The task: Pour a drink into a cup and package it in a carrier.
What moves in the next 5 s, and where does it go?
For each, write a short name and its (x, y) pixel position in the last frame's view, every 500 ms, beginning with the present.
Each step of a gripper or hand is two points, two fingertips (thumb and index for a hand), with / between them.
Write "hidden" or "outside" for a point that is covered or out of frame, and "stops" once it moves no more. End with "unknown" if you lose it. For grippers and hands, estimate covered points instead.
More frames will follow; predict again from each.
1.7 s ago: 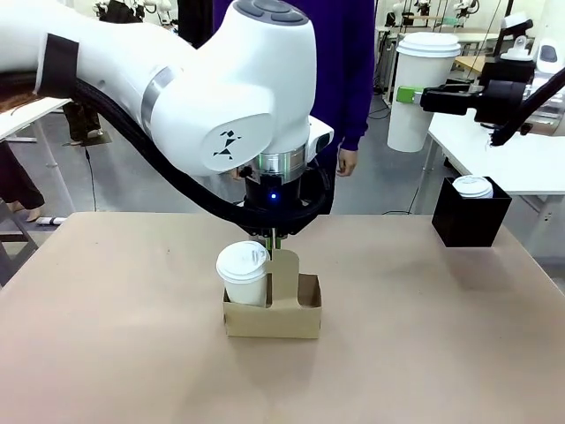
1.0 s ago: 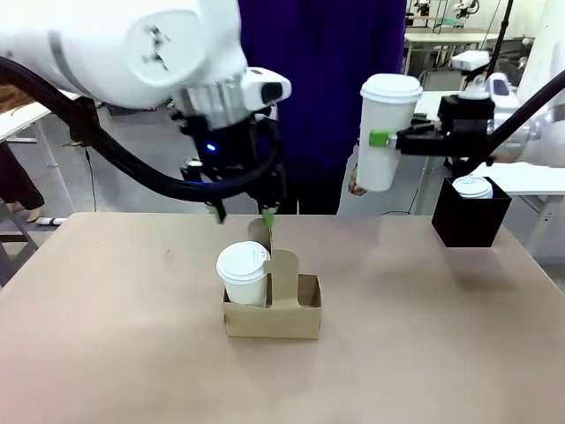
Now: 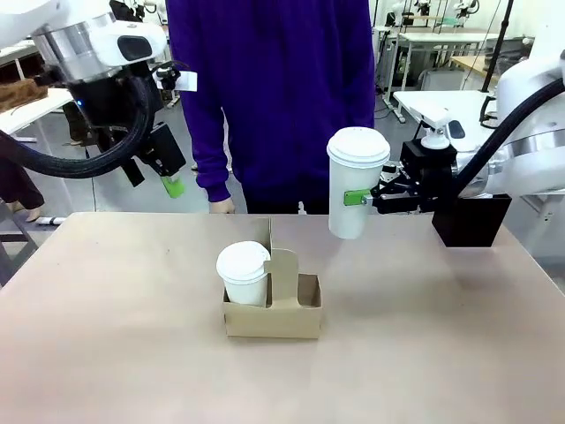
white lidded paper cup: (355, 182) (340, 200) (319, 222) (310, 238) (306, 252) (302, 266) (301, 276) (300, 281) stops
hand on the left: (233, 218)/(227, 227) (228, 216)/(222, 224) (247, 212)/(240, 219) (249, 211)/(242, 218) (245, 212)/(239, 218) (241, 212)/(235, 218) (240, 212)/(233, 217) (240, 212)/(233, 217) (241, 212)/(234, 218) (244, 212)/(238, 218) (248, 211)/(241, 217)
hand on the right: outside outside outside outside outside outside (347, 210)/(353, 215) (347, 209)/(352, 214) (348, 209)/(353, 213) (352, 209)/(357, 213) (361, 210)/(366, 214)
robot's left gripper: (177, 194)/(142, 182) (158, 194)/(131, 182) (131, 207)/(117, 193) (118, 222)/(110, 208) stops
robot's right gripper: (332, 176)/(344, 198) (317, 193)/(334, 214) (292, 216)/(311, 237) (284, 229)/(302, 250) (280, 245)/(298, 266) (282, 261)/(300, 282) (280, 271)/(300, 293) (284, 269)/(306, 295) (305, 252)/(327, 279) (357, 233)/(373, 256) (444, 235)/(449, 251)

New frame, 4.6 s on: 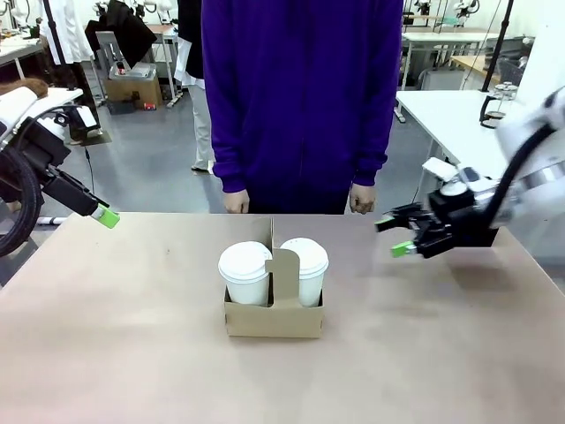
brown cardboard cup carrier: (275, 291) (275, 291) (275, 291) (275, 291) (275, 291) (282, 279) (321, 223) (360, 166) (419, 118) (473, 104) (496, 110)
white lidded paper cup: (248, 285) (248, 285) (248, 285) (248, 285) (248, 285) (258, 274) (310, 216) (362, 159) (430, 113) (490, 102) (509, 107)
white lidded paper cup: (301, 284) (301, 284) (301, 284) (301, 284) (301, 284) (307, 271) (334, 211) (362, 151) (409, 110) (461, 101) (485, 108)
hand on the left: (245, 212)/(239, 218) (248, 211)/(242, 216) (249, 211)/(243, 216) (251, 202)/(247, 208) (260, 186)/(261, 195) (288, 232)/(280, 243) (331, 171)/(328, 180) (375, 110)/(376, 116) (430, 75)/(428, 83) (496, 70)/(493, 77) (518, 70)/(521, 73)
hand on the right: (353, 209)/(358, 213) (363, 210)/(368, 214) (361, 211)/(367, 214) (362, 211)/(366, 214) (366, 205)/(364, 210) (347, 186)/(346, 193) outside outside outside outside outside
robot's right gripper: (376, 231)/(391, 252) (453, 237)/(456, 253) (474, 241)/(470, 257) stops

